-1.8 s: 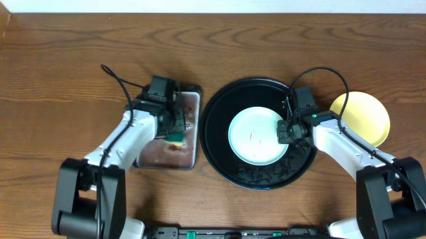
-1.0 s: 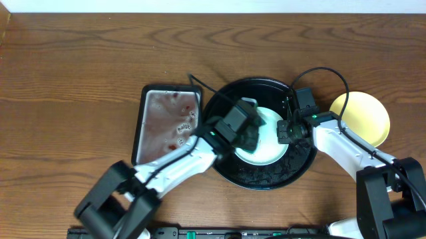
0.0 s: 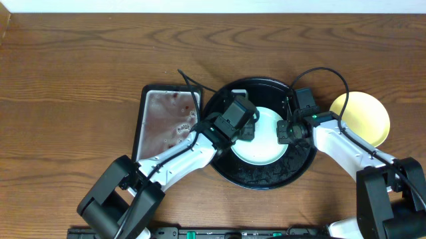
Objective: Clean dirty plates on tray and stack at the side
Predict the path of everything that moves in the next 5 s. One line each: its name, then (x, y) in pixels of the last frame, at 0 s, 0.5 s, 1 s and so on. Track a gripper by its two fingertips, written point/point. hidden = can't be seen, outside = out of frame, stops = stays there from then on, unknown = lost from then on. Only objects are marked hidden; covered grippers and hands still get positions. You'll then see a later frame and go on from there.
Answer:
green and yellow sponge: (246, 124) (266, 125) (257, 130) (251, 129) (245, 128) (240, 127) (207, 125) (175, 122) stops
pale mint plate: (259, 135) (260, 135) (259, 136) (259, 136) (258, 136) (258, 136) (258, 136) (258, 136) (273, 111) (268, 94) (268, 89)
robot's left gripper: (246, 123)/(247, 124) (267, 126)/(269, 126) (254, 132)/(255, 132) (247, 130)/(249, 130) (267, 138)/(269, 138) (239, 129)/(241, 129) (196, 113)/(198, 113) (173, 118)/(175, 118) stops
robot's right gripper: (286, 134)/(286, 134) (286, 134)/(286, 134) (286, 134)/(286, 134) (286, 134)/(286, 134) (286, 134)/(286, 134) (286, 134)/(286, 134) (284, 134)/(286, 133) (284, 130)/(284, 130) (305, 102)/(305, 102) (290, 86)/(290, 86) (286, 81)/(286, 81)

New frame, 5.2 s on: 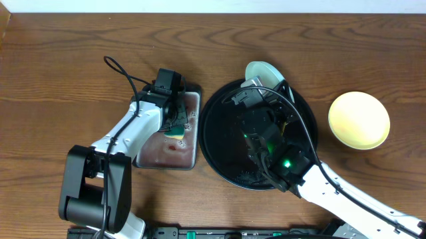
pale mint plate: (269, 88) (270, 88) (270, 88) (270, 88) (274, 88) (289, 90) (284, 93) (278, 96) (272, 99) (264, 90) (256, 80)
robot's left gripper: (175, 119)/(176, 119) (175, 122)/(177, 122) (175, 123)/(177, 123) (175, 124)/(177, 124) (167, 120)/(184, 119) (160, 119)/(183, 118) stops
robot's right gripper: (285, 82)/(285, 82) (285, 82)/(285, 82) (286, 82)/(286, 82) (286, 82)/(286, 82) (287, 82)/(287, 82) (320, 90)/(320, 90) (299, 87)/(299, 87) (302, 84)/(302, 84) (318, 111)/(318, 111) (300, 90)/(300, 90) (288, 67)/(288, 67)

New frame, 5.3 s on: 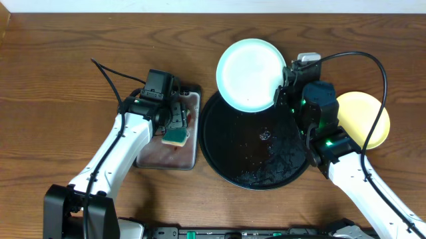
green and yellow sponge: (176, 128) (176, 128) (176, 128) (176, 128) (176, 128) (176, 128) (176, 128) (175, 127) (162, 104) (161, 99) (160, 97)
pale mint plate: (252, 75) (256, 102) (261, 130) (261, 135) (258, 135) (256, 132) (255, 127) stops
robot's left gripper: (160, 119)/(183, 117) (162, 123)/(185, 121) (162, 123)/(185, 121) (162, 123)/(185, 121) (162, 123)/(185, 121) (162, 123)/(185, 121) (164, 128)/(185, 126) (175, 127)/(177, 127) (163, 105)/(164, 105) (161, 99)/(162, 99) (159, 98)/(159, 98)
robot's right gripper: (286, 68)/(286, 68) (292, 128)/(293, 128) (277, 115)/(298, 113) (277, 116)/(292, 111) (282, 122)/(282, 122) (284, 126)/(284, 126) stops

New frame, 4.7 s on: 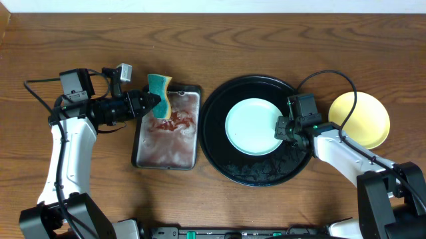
green and yellow sponge: (160, 97) (160, 97) (165, 105) (172, 114) (182, 119) (236, 112) (246, 129) (231, 109) (200, 103) (163, 117) (167, 119)
pale mint plate: (255, 127) (255, 127) (255, 127) (255, 127) (255, 127) (255, 127) (255, 126) (255, 125) (258, 124) (270, 113) (275, 96)
robot's left gripper: (158, 98)/(159, 98) (159, 98)/(159, 98) (159, 98)/(160, 98) (172, 115)/(174, 115) (183, 118)/(185, 118) (235, 114)/(236, 114) (245, 132)/(246, 132) (238, 108)/(239, 108) (188, 108)/(189, 107) (162, 116)/(164, 116) (167, 120)/(168, 120)
robot's right gripper: (285, 127)/(285, 127) (285, 127)/(285, 127) (285, 127)/(285, 127) (285, 127)/(285, 127) (285, 127)/(285, 127) (285, 127)/(285, 127) (285, 128)/(285, 128) (285, 129)/(285, 129) (285, 128)/(285, 128) (302, 106)/(302, 106) (297, 85)/(297, 85)

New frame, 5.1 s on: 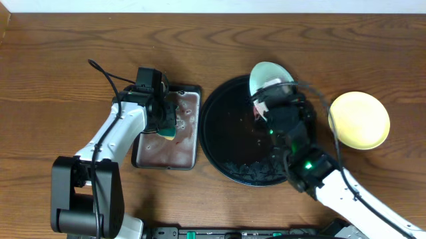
pale mint plate: (273, 91) (272, 91) (278, 89) (310, 97) (350, 117) (358, 121) (359, 121) stops
robot's left gripper: (167, 121)/(169, 121) (168, 121)/(169, 121) (164, 125)/(181, 123) (158, 115)/(180, 113) (157, 118)/(180, 115) (157, 118)/(181, 116) (156, 120)/(180, 117) (156, 120)/(180, 117) (156, 120)/(180, 117) (150, 120)/(176, 117) (140, 137)/(168, 133)
robot's right gripper: (292, 83)/(292, 83) (287, 83)/(287, 83) (290, 83)/(290, 83) (345, 85)/(345, 85) (388, 117)/(388, 117) (371, 114)/(371, 114) (322, 111)/(323, 111) (324, 117)/(324, 117) (336, 122)/(336, 122) (313, 113)/(321, 115) (307, 116)/(340, 115)

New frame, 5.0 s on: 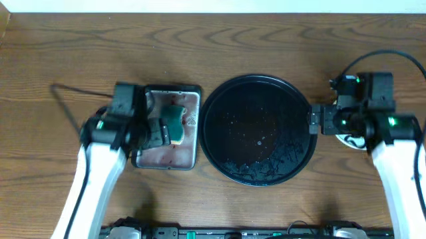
robot's left gripper: (140, 137)/(168, 133) (127, 145)/(157, 143) (126, 145)/(156, 143) (126, 145)/(156, 143) (126, 146)/(156, 143) (126, 146)/(156, 143) (126, 146)/(156, 143) (122, 142)/(152, 141) (123, 133)/(154, 135) stops
robot's right gripper: (307, 116)/(340, 115) (314, 133)/(351, 129) (312, 148)/(348, 145) (319, 135)/(359, 129) (311, 134)/(351, 127) (305, 139)/(343, 133) stops

